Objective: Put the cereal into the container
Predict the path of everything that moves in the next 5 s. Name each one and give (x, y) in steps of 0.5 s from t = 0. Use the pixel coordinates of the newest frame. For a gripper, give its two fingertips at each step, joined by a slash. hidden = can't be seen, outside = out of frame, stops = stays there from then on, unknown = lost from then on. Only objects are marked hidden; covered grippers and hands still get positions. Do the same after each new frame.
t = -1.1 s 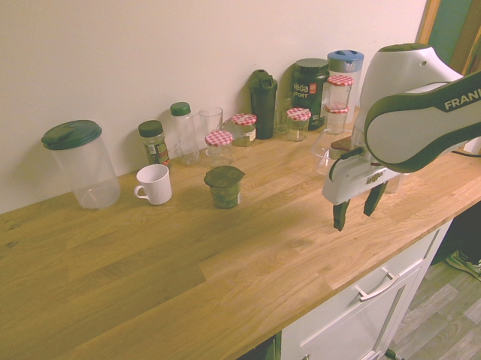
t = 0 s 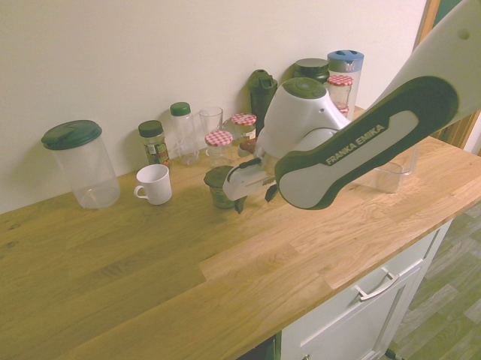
green cereal cup: (225, 187) (225, 187) (224, 187) (222, 187) (222, 180) (250, 144) (328, 99) (357, 118) (365, 142) (365, 156) (365, 156)
robot gripper: (239, 213)/(268, 201) (218, 205)/(246, 194) (212, 201)/(240, 193) (213, 201)/(239, 194) (213, 195)/(238, 188) (241, 159)/(266, 153) (317, 112)/(341, 108) (346, 130)/(370, 127) (352, 152)/(377, 150) (352, 164)/(377, 163) (351, 163)/(378, 162)

